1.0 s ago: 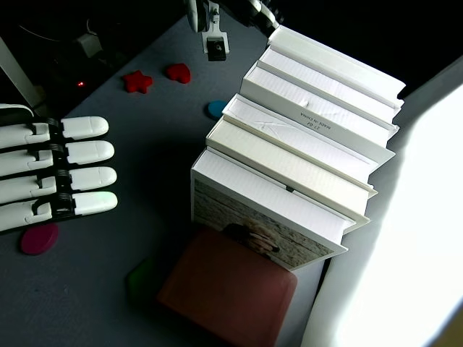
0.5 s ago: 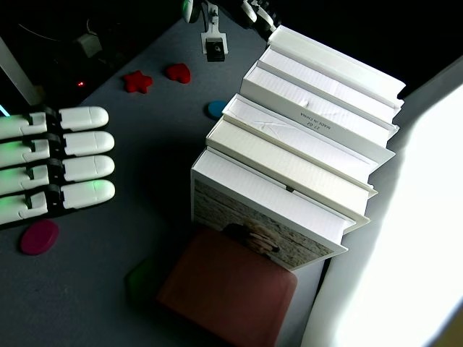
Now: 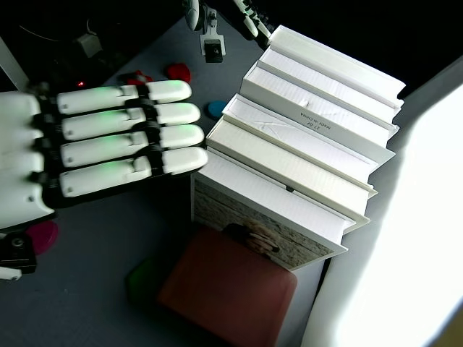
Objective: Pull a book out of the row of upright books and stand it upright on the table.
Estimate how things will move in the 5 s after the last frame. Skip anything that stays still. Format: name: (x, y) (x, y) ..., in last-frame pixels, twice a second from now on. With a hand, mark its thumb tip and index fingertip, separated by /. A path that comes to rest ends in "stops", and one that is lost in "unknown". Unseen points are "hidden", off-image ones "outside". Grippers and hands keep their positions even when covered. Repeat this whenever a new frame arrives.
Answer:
white book with small black-and-white picture: (284, 163) (284, 163) (265, 153) (219, 128) (201, 119) (198, 118) (197, 117) (196, 116) (194, 114) (177, 100) (140, 103)
white book with stone-wall photo cover: (260, 210) (260, 210) (260, 211) (259, 212) (258, 213) (258, 213) (258, 213) (257, 213) (257, 214) (255, 216) (239, 241)
cream book: (273, 187) (273, 187) (273, 188) (272, 189) (271, 189) (271, 189) (271, 190) (270, 190) (270, 191) (268, 193) (253, 212)
left robot hand: (94, 112)/(191, 90) (163, 116)/(252, 90) (158, 110)/(238, 89) (111, 86)/(184, 55) (84, 80)/(158, 43) (95, 91)/(167, 11) (108, 101)/(168, 16) (118, 109)/(166, 32) (129, 117)/(163, 47) (115, 106)/(145, 39) (78, 87)/(110, 27)

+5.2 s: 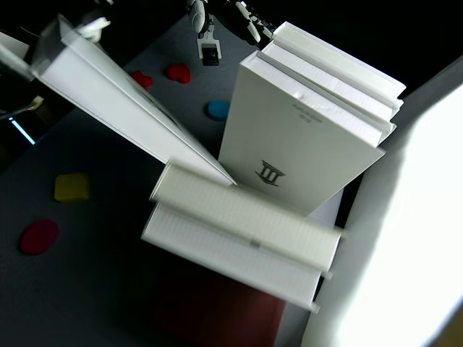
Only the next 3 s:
white book with small black-and-white picture: (124, 106) (98, 84) (111, 99) (121, 124) (127, 150) stops
left robot hand: (61, 80)/(94, 23) (50, 62)/(56, 19) (49, 73)/(69, 48) (55, 96)/(89, 85) (61, 119)/(109, 123) (40, 114)/(111, 101) (22, 98)/(104, 82)
right robot hand: (198, 33)/(275, 43) (198, 34)/(275, 43) (199, 33)/(275, 41) (200, 33)/(275, 40) (202, 34)/(275, 40) (197, 24)/(276, 36) (191, 12)/(278, 30)

